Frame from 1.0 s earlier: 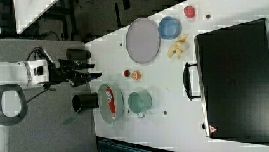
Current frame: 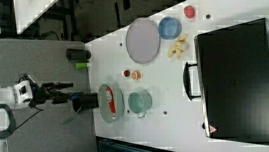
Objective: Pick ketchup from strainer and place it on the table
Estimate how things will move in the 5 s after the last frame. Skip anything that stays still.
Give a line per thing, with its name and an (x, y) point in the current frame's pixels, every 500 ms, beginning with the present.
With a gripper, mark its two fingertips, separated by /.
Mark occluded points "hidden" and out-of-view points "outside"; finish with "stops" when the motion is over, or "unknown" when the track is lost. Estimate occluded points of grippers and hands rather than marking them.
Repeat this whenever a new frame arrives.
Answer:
red ketchup bottle: (111, 101) (111, 101) (111, 101) (111, 101) (107, 102) (98, 102) (89, 103) (87, 97) (91, 82) (118, 70) (140, 73)
black two-finger robot gripper: (73, 85)/(83, 94) (77, 93)/(85, 98) (81, 101)/(87, 103) (98, 100)/(104, 101) (104, 100)/(110, 100) (96, 101)/(103, 102) (88, 102)/(95, 103) (86, 96)/(94, 97) (93, 82)/(101, 82) (120, 71)/(129, 71) (141, 75)/(150, 76)

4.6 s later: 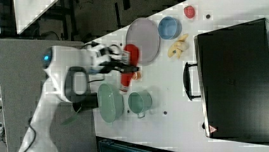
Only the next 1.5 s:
red ketchup bottle: (129, 66) (145, 76) (156, 84) (159, 90)
black two-finger robot gripper: (131, 68)/(139, 69) (146, 77)/(154, 79) (153, 82)/(161, 84) (148, 82)/(157, 84)

